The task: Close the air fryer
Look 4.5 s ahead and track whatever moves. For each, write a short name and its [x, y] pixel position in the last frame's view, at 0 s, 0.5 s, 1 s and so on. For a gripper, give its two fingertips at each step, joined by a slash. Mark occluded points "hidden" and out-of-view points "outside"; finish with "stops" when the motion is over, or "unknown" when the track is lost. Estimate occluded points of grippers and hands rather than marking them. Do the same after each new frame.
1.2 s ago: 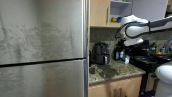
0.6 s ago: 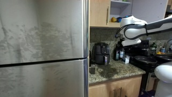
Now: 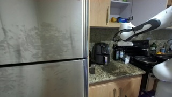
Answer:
robot gripper: [114, 52]/[122, 53] [114, 52]/[121, 52] [110, 52]/[117, 51] [108, 53]/[115, 53] [105, 55]/[112, 55] [103, 57]/[109, 56] [102, 59]/[108, 58] [101, 59]/[107, 58] [100, 59]/[106, 58] [102, 59]/[107, 58]

